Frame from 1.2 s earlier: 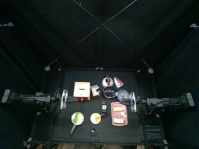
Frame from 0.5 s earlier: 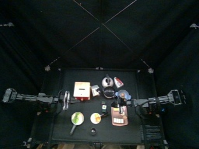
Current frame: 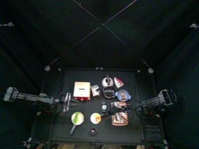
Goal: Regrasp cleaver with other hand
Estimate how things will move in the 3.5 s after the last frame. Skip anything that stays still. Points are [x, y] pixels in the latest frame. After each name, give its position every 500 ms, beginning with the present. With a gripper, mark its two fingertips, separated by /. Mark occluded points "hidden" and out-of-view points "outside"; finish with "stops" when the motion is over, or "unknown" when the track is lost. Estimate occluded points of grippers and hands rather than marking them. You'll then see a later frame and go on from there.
robot's left gripper: [80, 102]/[79, 106] [81, 102]/[80, 108] [81, 102]/[80, 108] [81, 102]/[80, 108] [81, 102]/[80, 107] [81, 102]/[80, 108] [82, 104]/[81, 110] [86, 108]/[85, 113]
robot's right gripper: [107, 114]/[107, 114] [107, 117]/[106, 112] [106, 118]/[105, 112] [106, 118]/[105, 112] [106, 117]/[105, 112] [105, 116]/[104, 113] stops

